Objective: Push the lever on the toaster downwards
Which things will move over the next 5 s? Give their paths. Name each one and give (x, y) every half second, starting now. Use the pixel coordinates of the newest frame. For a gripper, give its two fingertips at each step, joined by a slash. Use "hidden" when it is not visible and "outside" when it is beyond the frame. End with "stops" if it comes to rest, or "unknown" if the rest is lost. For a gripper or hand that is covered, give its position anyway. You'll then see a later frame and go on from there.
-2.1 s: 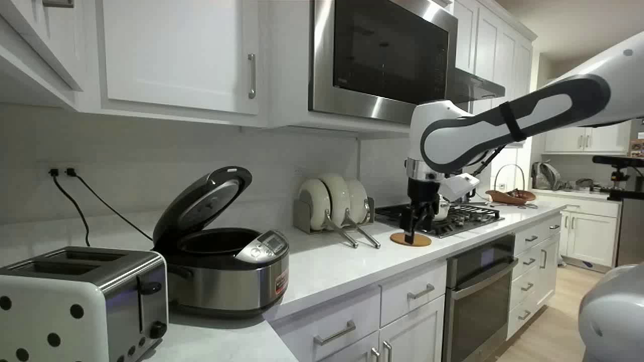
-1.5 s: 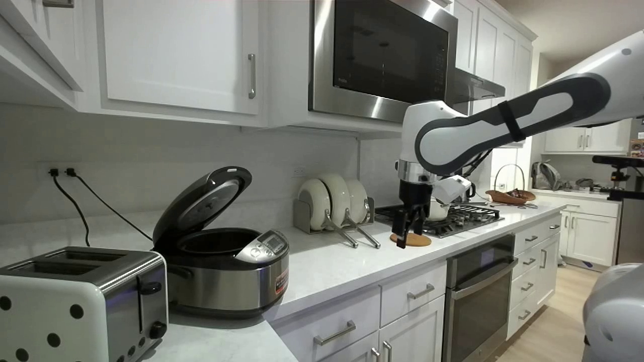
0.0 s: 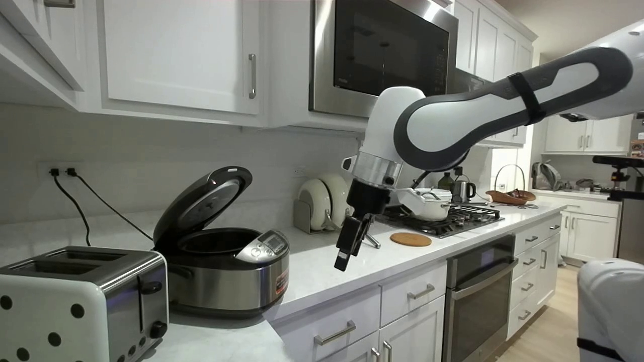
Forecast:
gripper: (351, 254)/(339, 267) (324, 249)/(316, 267) (291, 255)/(287, 266) (252, 258)/(251, 259) (220, 267)/(219, 268) (198, 258)/(197, 259) (183, 253)/(182, 254) (173, 265)/(172, 267) (160, 269)/(159, 271) (154, 273)/(153, 274) (152, 276)/(151, 278)

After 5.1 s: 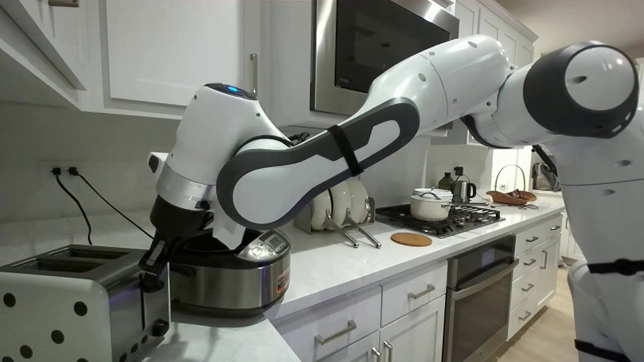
black toaster lever: (152, 288) (153, 291) (153, 294) (154, 299) (154, 309) (154, 315) (154, 318) (154, 321) stops
gripper: (152, 276)/(151, 278) (154, 274)/(153, 276) (154, 281)/(153, 282) (155, 288)/(154, 290) (155, 299)/(154, 301) (155, 305)/(154, 306) (155, 308)/(154, 309) (154, 312)/(154, 313) stops

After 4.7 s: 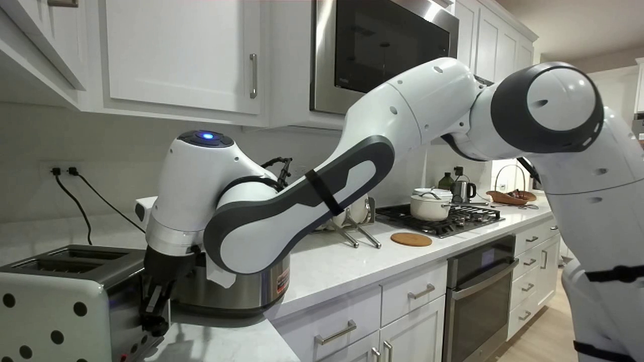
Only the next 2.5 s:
gripper: (154, 314)/(153, 316) (156, 316)/(155, 318) (160, 318)/(156, 327) (172, 300)/(156, 331) (185, 238)/(163, 269) (231, 183)/(211, 205)

